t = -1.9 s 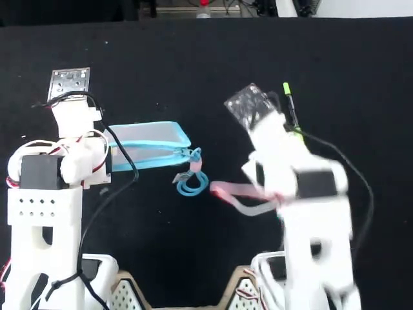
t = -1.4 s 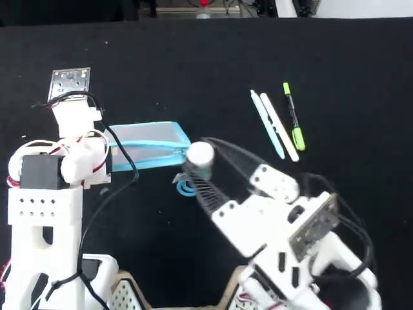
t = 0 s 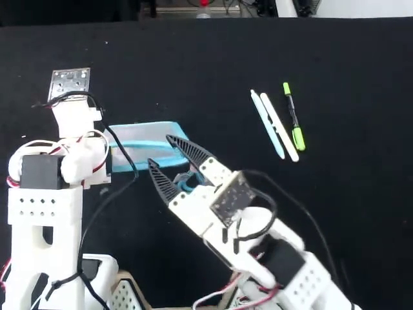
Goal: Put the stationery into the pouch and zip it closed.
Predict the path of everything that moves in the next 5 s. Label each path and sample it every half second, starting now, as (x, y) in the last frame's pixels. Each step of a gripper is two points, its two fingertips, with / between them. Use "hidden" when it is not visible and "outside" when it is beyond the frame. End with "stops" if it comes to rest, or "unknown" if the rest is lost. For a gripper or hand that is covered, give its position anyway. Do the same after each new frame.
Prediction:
green and black pen: (294, 117) hidden hidden hidden hidden (294, 117) (295, 120) (284, 125) (270, 146) (259, 174) (256, 192)
right gripper: (148, 159)/(166, 135) (192, 141)/(211, 125) (235, 123)/(255, 115) (279, 105)/(299, 105) (281, 103)/(299, 102) (284, 102)/(298, 101) (285, 105)/(293, 102) (273, 110)/(280, 107) (257, 132)/(264, 128) (246, 160)/(252, 156) (241, 177)/(248, 173)

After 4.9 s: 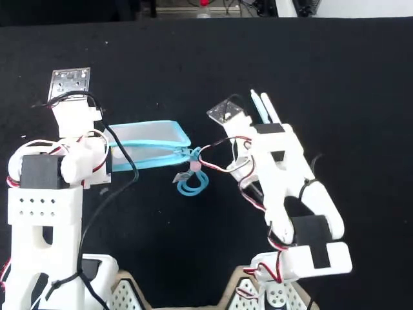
green and black pen: (256, 192) hidden hidden (212, 160) (173, 142) (154, 145) (136, 147) (117, 150) stops
right gripper: (241, 178)/(247, 174) (245, 172)/(251, 168) (248, 167)/(255, 162) (199, 156)/(210, 146) (166, 134)/(177, 122) (181, 128)/(192, 117) (196, 123)/(207, 113) (211, 118)/(222, 108) (256, 123)/(274, 119) (262, 120)/(280, 117) (258, 114)/(276, 111)

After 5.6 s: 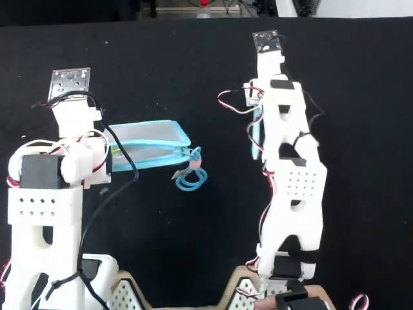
light blue pen: (257, 124) (256, 124) (255, 125) (256, 128) (258, 132) (260, 136) (258, 174) (253, 214) (244, 221) (247, 216) (251, 204)
right gripper: (254, 107)/(270, 105) (252, 108)/(265, 106) (249, 108)/(259, 106) (249, 112)/(257, 109) (248, 116)/(256, 113) (247, 120)/(255, 116) (244, 157)/(251, 152) (238, 194)/(245, 190) (230, 201)/(238, 197) (231, 197)/(239, 193) (234, 187)/(241, 182)

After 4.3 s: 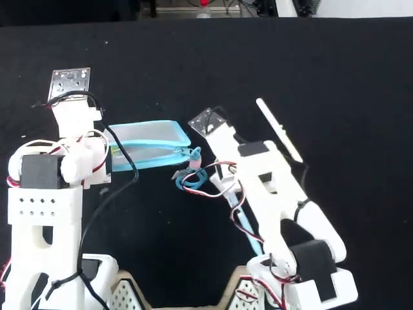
light blue pen: (246, 223) (248, 205) (255, 201) (246, 191) (228, 178) (203, 162) (162, 145) (154, 145) (151, 144) (150, 155) hidden
right gripper: (231, 203)/(239, 199) (231, 189)/(238, 183) (238, 186)/(246, 181) (229, 178)/(238, 171) (209, 166)/(220, 156) (184, 153)/(197, 140) (149, 138)/(160, 125) (139, 139)/(150, 125) (136, 138)/(147, 125) (138, 153)/(147, 141) (160, 165)/(174, 140)

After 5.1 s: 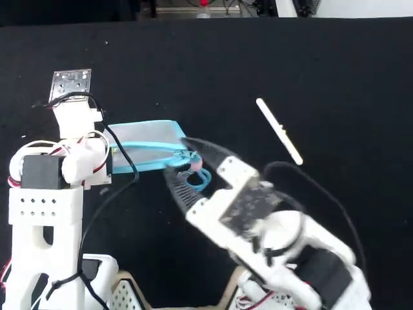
white pen: (279, 131) (279, 131) hidden hidden (279, 131) (279, 131) (271, 134) (260, 152) (257, 180) (250, 202) (255, 197)
right gripper: (165, 167)/(181, 139) (262, 138)/(284, 130) (260, 122)/(281, 115) (259, 116)/(278, 109) (259, 115)/(277, 108) (262, 115)/(273, 110) (257, 118)/(265, 114) (247, 135)/(255, 131) (242, 163)/(249, 159) (233, 186)/(241, 181) (240, 181)/(247, 177)

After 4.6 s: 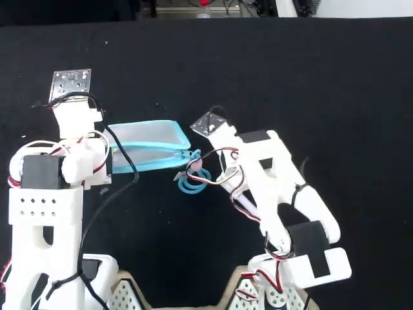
white pen: (248, 206) (256, 195) (264, 184) (217, 151) (172, 162) (154, 159) (151, 157) (148, 156) (136, 153) (126, 151) (126, 151)
right gripper: (232, 191)/(239, 185) (242, 179)/(249, 174) (252, 168)/(259, 163) (203, 145)/(219, 134) (164, 155)/(176, 140) (141, 155)/(151, 142) (141, 160)/(153, 142) (140, 165)/(154, 142) (143, 172)/(161, 143) (185, 166)/(207, 141) (189, 165)/(210, 148)

